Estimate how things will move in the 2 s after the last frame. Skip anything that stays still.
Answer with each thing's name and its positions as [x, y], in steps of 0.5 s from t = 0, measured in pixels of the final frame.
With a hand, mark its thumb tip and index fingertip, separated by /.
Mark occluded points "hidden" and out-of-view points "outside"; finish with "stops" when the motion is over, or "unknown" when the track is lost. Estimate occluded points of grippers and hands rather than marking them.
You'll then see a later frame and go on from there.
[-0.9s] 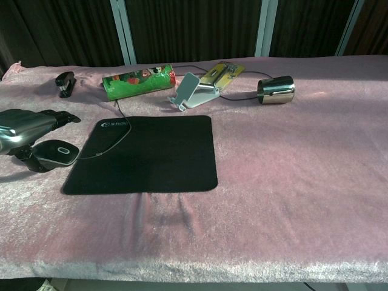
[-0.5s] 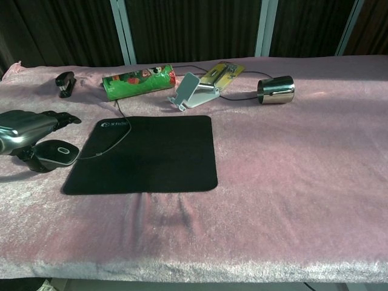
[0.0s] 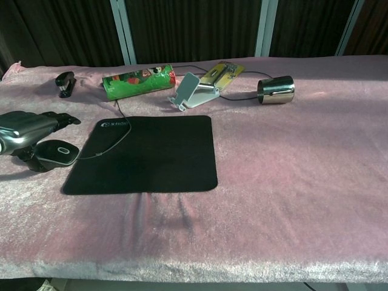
black wired computer mouse: [54, 153] [59, 149] [110, 145] [147, 148] [155, 153]
five-fingered robot hand: [48, 169]/[79, 122] [53, 165]/[78, 138] [110, 158]/[132, 133] [149, 160]/[168, 132] [132, 164]/[157, 116]

